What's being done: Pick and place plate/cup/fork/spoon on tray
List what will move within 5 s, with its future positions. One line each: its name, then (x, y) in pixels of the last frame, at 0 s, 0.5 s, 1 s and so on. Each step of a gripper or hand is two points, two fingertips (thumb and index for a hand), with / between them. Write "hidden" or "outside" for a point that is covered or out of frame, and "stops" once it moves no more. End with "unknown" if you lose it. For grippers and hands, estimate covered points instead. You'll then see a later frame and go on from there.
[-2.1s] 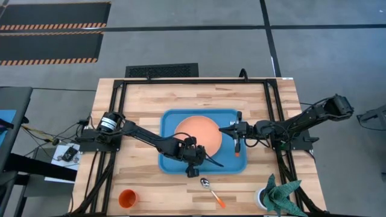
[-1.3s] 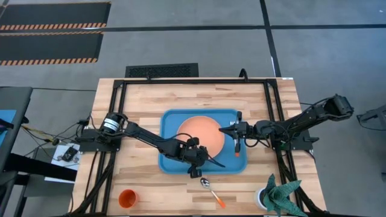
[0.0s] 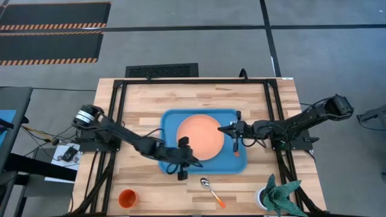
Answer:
spoon with orange handle: (213, 192) (213, 192) (213, 192) (213, 192) (213, 192) hidden hidden hidden hidden (203, 195) (203, 195)
robot's left gripper: (199, 161)/(199, 161) (176, 148)/(176, 148) (164, 138)/(164, 138) (164, 139)/(164, 139) (164, 140)/(164, 140) (163, 141)/(163, 141) (163, 141)/(163, 141) (163, 144)/(163, 144) (163, 144)/(163, 144) (158, 147)/(158, 147) (158, 146)/(158, 146)
robot's right gripper: (218, 129)/(218, 129) (215, 147)/(215, 147) (214, 186)/(215, 183) (213, 200)/(217, 193) (217, 196)/(220, 193) (218, 195)/(218, 194) (208, 203)/(208, 203) (205, 199)/(206, 197) (206, 197)/(208, 192) (198, 200)/(199, 196) (196, 200)/(199, 194)

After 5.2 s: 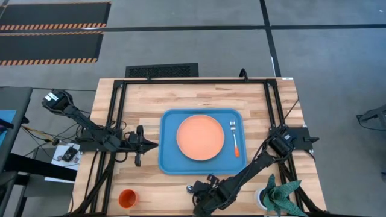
spoon with orange handle: (203, 195) (203, 194) (204, 193) (207, 193) (213, 193) (217, 183) (226, 154) (229, 140) stops
robot's right gripper: (196, 199)/(199, 193) (198, 198)/(200, 191) (201, 194)/(202, 192) (206, 194)/(207, 192) (209, 192)/(210, 192) (215, 181)/(215, 181) (229, 149)/(229, 149) (228, 137)/(228, 137) stops

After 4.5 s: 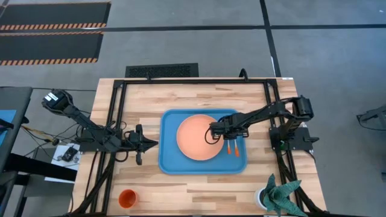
orange cup: (128, 199) (128, 199) (128, 199) (128, 199) (128, 199) (128, 199) (128, 199) (128, 199) (131, 195) (136, 185) (140, 177)
robot's left gripper: (158, 143)/(158, 143) (158, 143)/(158, 143) (158, 142)/(158, 142) (158, 143)/(158, 143) (159, 152)/(159, 152) (158, 158)/(158, 158) (150, 179)/(150, 179) (131, 200)/(131, 200) (134, 196)/(134, 196) (142, 180)/(142, 180) (144, 169)/(144, 169)
robot's right gripper: (226, 137)/(227, 137) (226, 136)/(228, 136) (227, 135)/(230, 135) (231, 132)/(233, 131) (214, 138)/(214, 137) (206, 148)/(206, 148) (206, 153)/(206, 153) (209, 157)/(209, 157) stops

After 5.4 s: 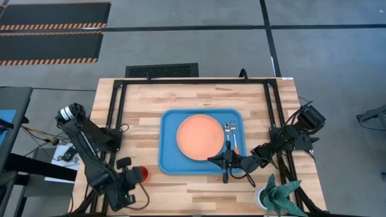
orange cup: (142, 174) (143, 172) (143, 171) (143, 170) (145, 164) hidden (168, 118) hidden hidden hidden hidden
robot's left gripper: (137, 182)/(137, 183) (139, 178)/(140, 187) (144, 173)/(145, 181) (144, 175)/(145, 179) (145, 175)/(145, 176) (161, 146)/(161, 146) (169, 122)/(169, 122) (172, 118)/(172, 118) (174, 121)/(174, 121) stops
robot's right gripper: (208, 159)/(208, 159) (208, 159)/(208, 159) (208, 159)/(208, 159) (208, 159)/(208, 159) (207, 159)/(207, 158) (207, 150)/(207, 150) (209, 141)/(209, 141) (208, 137)/(208, 136) stops

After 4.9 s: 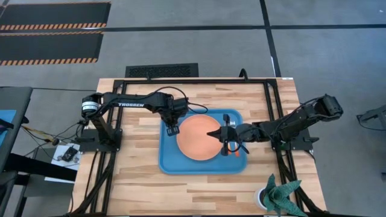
robot's left gripper: (174, 121)/(174, 122) (173, 119)/(174, 122) (172, 119)/(173, 124) (182, 133)/(181, 138) (192, 143)/(192, 143) (191, 148)/(191, 148) (188, 154)/(188, 154) (190, 151)/(190, 151) (176, 144)/(176, 144) (163, 132)/(163, 132) (157, 123)/(157, 123)
robot's right gripper: (207, 134)/(207, 134) (207, 134)/(207, 133) (207, 134)/(207, 133) (207, 134)/(207, 134) (213, 138)/(213, 138) (213, 137)/(213, 137) (213, 137)/(213, 137) (213, 136)/(213, 136) (210, 128)/(210, 128) (213, 120)/(213, 120) (232, 114)/(232, 114)

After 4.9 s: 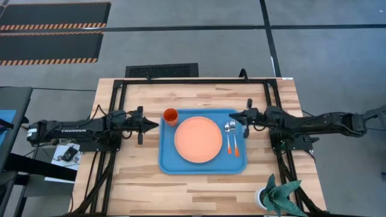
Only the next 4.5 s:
human hand: outside outside outside outside outside (1, 212)/(7, 208) (1, 202)/(8, 197) (1, 197)/(9, 191) stops
robot's left gripper: (159, 125)/(159, 125) (152, 118)/(152, 118) (151, 116)/(151, 116) stops
robot's right gripper: (229, 115)/(229, 115) (238, 116)/(238, 116) (241, 116)/(242, 115) stops

